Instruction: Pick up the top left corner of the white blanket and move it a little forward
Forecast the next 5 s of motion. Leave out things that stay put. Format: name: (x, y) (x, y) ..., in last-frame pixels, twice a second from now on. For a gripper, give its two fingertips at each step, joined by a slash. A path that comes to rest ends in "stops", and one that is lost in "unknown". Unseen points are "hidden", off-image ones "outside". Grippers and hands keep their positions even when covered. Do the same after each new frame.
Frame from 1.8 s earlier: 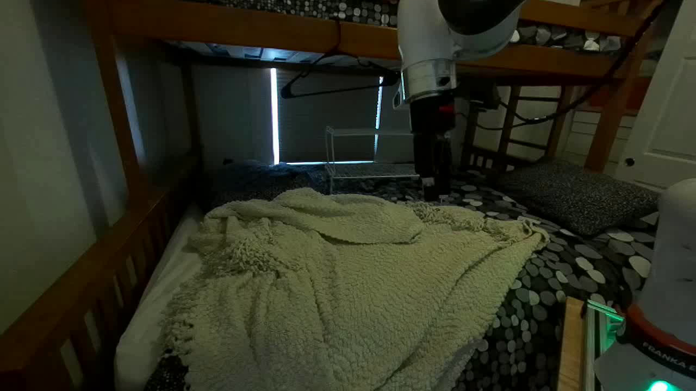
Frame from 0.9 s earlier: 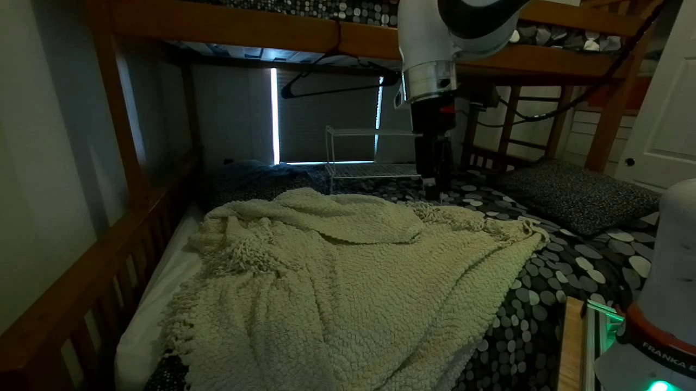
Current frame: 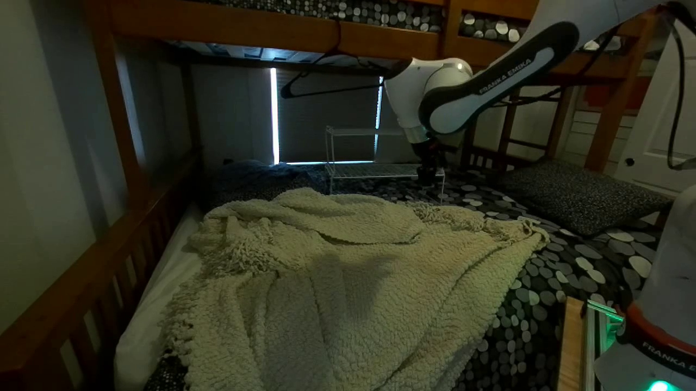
gripper: (445, 166)/(436, 188) (413, 180)/(407, 202) (412, 181)/(406, 203) (400, 199)/(395, 220) (385, 212)/(379, 232) (375, 220)/(369, 240) (373, 226)/(366, 245) (373, 224)/(368, 240) (371, 223)/(370, 228) (380, 193)/(379, 194) (383, 140)/(383, 141)

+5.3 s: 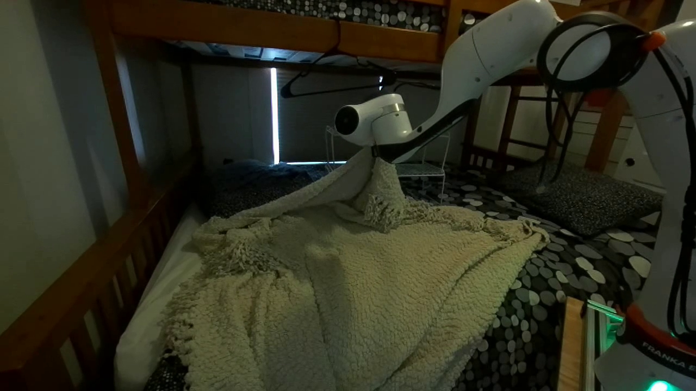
gripper: (382, 139)/(382, 141) (382, 140)/(382, 141) (356, 147)/(356, 148) (318, 149)/(318, 150) (319, 150)/(319, 151) (318, 147)/(318, 148) (312, 148)/(312, 149) (306, 152)/(305, 153) (311, 135)/(310, 136) (316, 105)/(315, 106) (310, 134)/(302, 143)

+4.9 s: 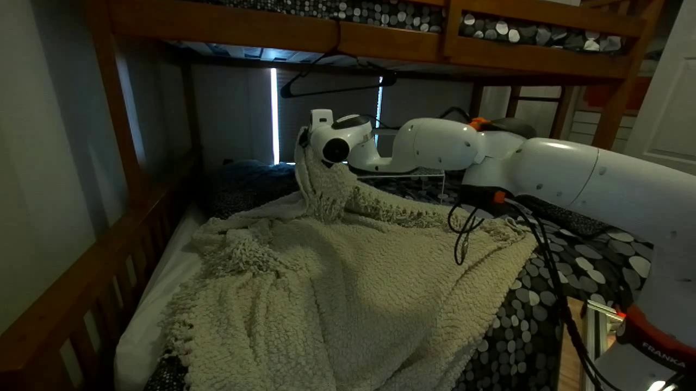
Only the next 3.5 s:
gripper: (311, 123)/(306, 130) (299, 142)/(285, 157) (290, 148)/(274, 160) (290, 164)/(278, 177) (304, 179)/(296, 192) (314, 195)/(305, 207) (336, 241)/(328, 258) (400, 301)/(399, 325)

